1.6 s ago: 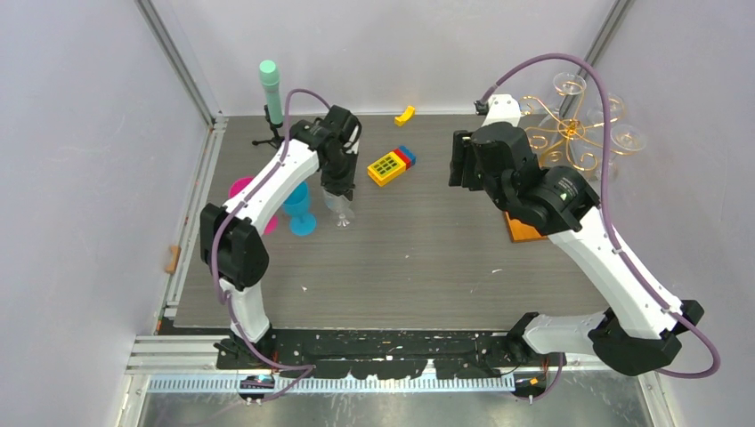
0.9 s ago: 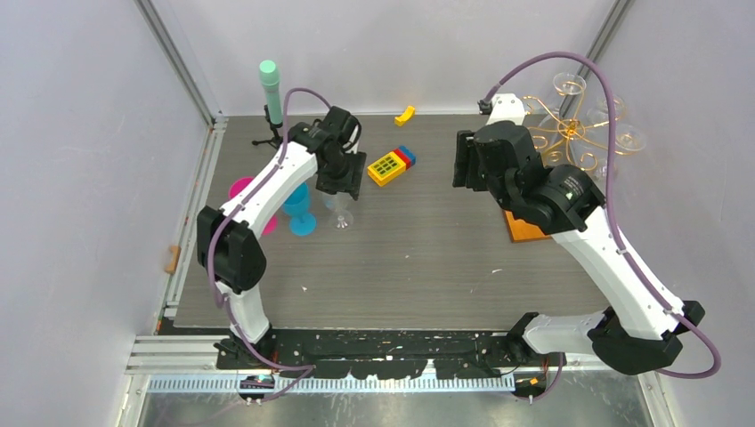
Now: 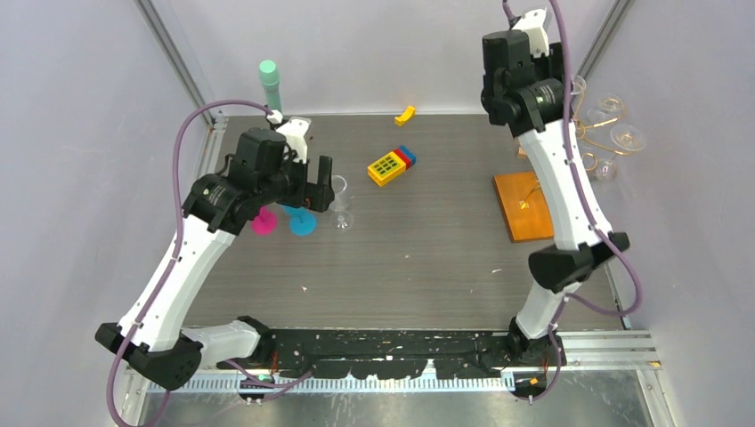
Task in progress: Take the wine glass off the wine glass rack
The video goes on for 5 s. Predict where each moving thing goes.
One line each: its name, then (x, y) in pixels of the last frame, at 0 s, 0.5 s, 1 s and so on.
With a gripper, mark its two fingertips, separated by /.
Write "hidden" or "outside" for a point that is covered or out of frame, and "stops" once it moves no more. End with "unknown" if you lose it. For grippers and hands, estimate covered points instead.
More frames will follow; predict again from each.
robot's left gripper: (296, 186)/(334, 195) (303, 192)/(339, 202) (312, 195)/(347, 203) (320, 193)/(354, 202) (316, 204)/(348, 214) (320, 214)/(350, 225) (321, 219)/(352, 228) (324, 219)/(355, 226) (327, 217)/(360, 220) (326, 212)/(359, 215) (324, 211)/(357, 214)
robot's right gripper: (549, 88)/(573, 86) (562, 82)/(588, 73) (566, 96)/(591, 85) (606, 141)/(639, 132) (637, 147)/(681, 150) (636, 102)/(673, 123) (606, 131)/(640, 137) (599, 142)/(629, 135) (611, 140)/(639, 133) (615, 140)/(624, 137) (618, 139)/(622, 138)

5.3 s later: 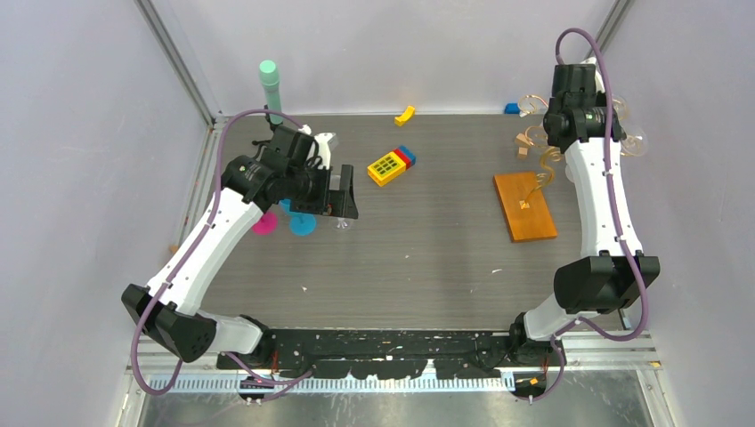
clear wine glass: (606, 158) (603, 157) (601, 157) (605, 157) (609, 159) (597, 161) (590, 150) (589, 140) (600, 144) (621, 167) (631, 190)
robot's right gripper: (624, 137)/(625, 137) (622, 136)/(623, 135) (622, 137)/(623, 136) (628, 138)/(629, 137) (636, 142)/(637, 142) (622, 146)/(622, 146) (611, 132)/(612, 132) (618, 125)/(619, 125) (636, 135)/(637, 134) (651, 153)/(652, 153) (652, 190)/(653, 190)

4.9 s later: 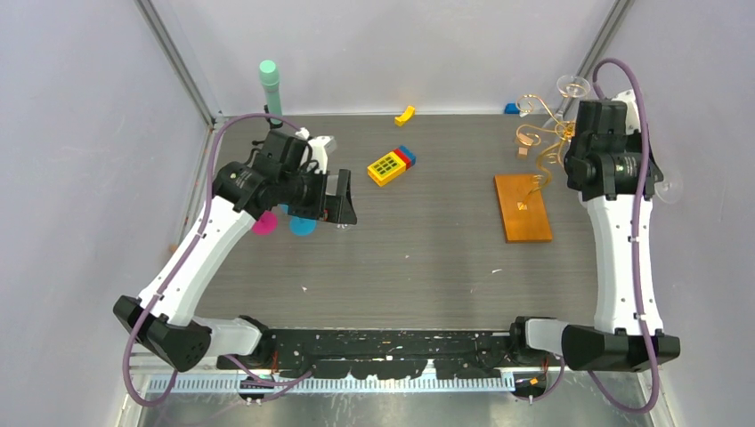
clear wine glass: (631, 190) hidden (516, 231) (455, 212) (421, 220) (399, 247) (384, 255) (378, 249) (378, 242) (374, 181) (369, 158)
robot's left gripper: (323, 215)/(356, 220) (329, 214)/(360, 219) (340, 213)/(369, 216) (356, 212)/(379, 211) (363, 200)/(382, 201) (381, 194)/(396, 198) (395, 237)/(406, 240) (401, 241)/(404, 241) (402, 233)/(404, 233) (377, 151)/(378, 149) (370, 143)/(370, 141)
robot's right gripper: (660, 177)/(661, 177) (622, 218)/(623, 218) (566, 224)/(567, 224) (494, 206)/(495, 206) (473, 200)/(474, 200) (438, 222)/(439, 221) (422, 219)/(423, 219) (416, 213)/(416, 213) (410, 207)/(428, 192) (404, 199)/(425, 185) (374, 191)/(393, 182)

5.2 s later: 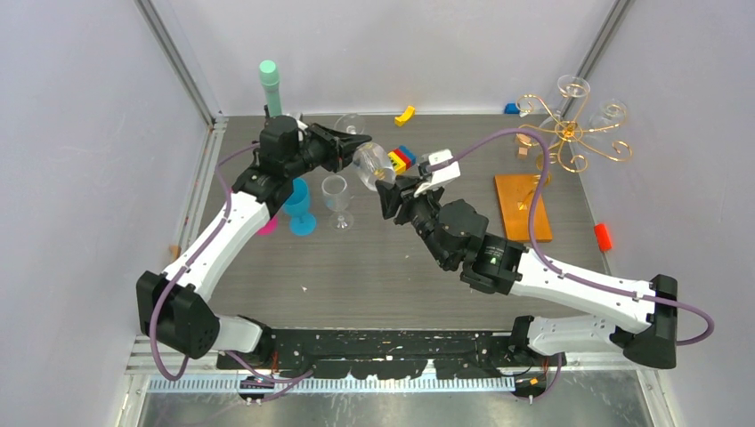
clear wine glass: (368, 156) (365, 156) (376, 150) (384, 158) (379, 206) (377, 209) (376, 204) stops
robot's left gripper: (369, 141)/(369, 139) (367, 142)/(367, 140) (366, 154)/(366, 130) (334, 181)/(356, 166) (300, 190)/(333, 191) (293, 202)/(327, 205) (290, 203)/(325, 207) (287, 204)/(323, 208) (286, 205)/(321, 208) (288, 205)/(323, 209) (299, 200)/(333, 203)
robot's right gripper: (378, 181)/(396, 176) (381, 174)/(389, 174) (390, 170)/(391, 170) (415, 163)/(417, 163) (396, 207)/(398, 206) (392, 207)/(393, 207) (389, 199)/(395, 197) (379, 183)/(393, 179) (439, 125)/(464, 122) (578, 87)/(609, 92) (600, 99)/(629, 91)

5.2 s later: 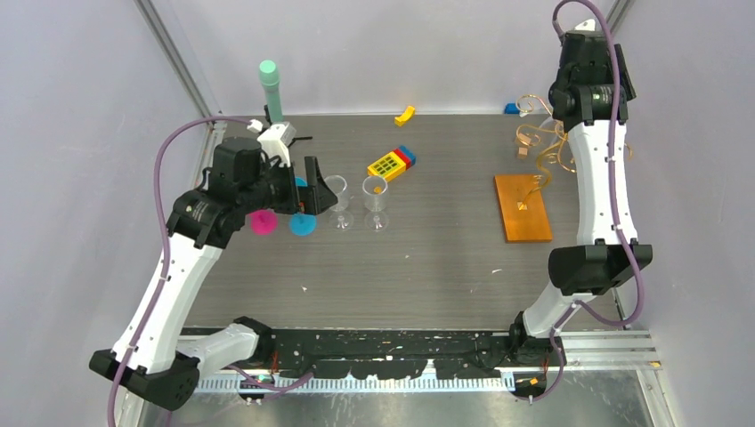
robot's right gripper: (606, 102)/(634, 92) (601, 110)/(627, 98) (601, 113)/(616, 105) (606, 110)/(611, 107) (603, 111)/(612, 106) (603, 110)/(607, 108) (610, 107)/(611, 106) (616, 108)/(617, 107) (623, 113)/(624, 113) (606, 116)/(607, 115) (599, 108)/(600, 108)

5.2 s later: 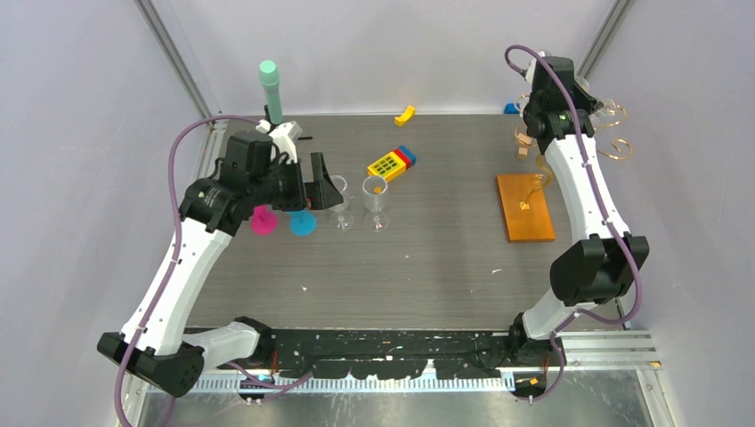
clear wine glass: (591, 120) (591, 110) (586, 106) (581, 102) (580, 97) (584, 92) (594, 84) (604, 78) (614, 72) (611, 68) (590, 68)
robot's right gripper: (598, 104)/(599, 104) (600, 97)/(601, 96) (589, 97)/(590, 96) (590, 90)/(591, 89) (595, 81)/(596, 80) (595, 72)/(596, 71) (619, 63)/(619, 63) (621, 62)/(622, 61) (637, 52)/(638, 52) (631, 45)/(632, 44) (578, 59)/(579, 58)

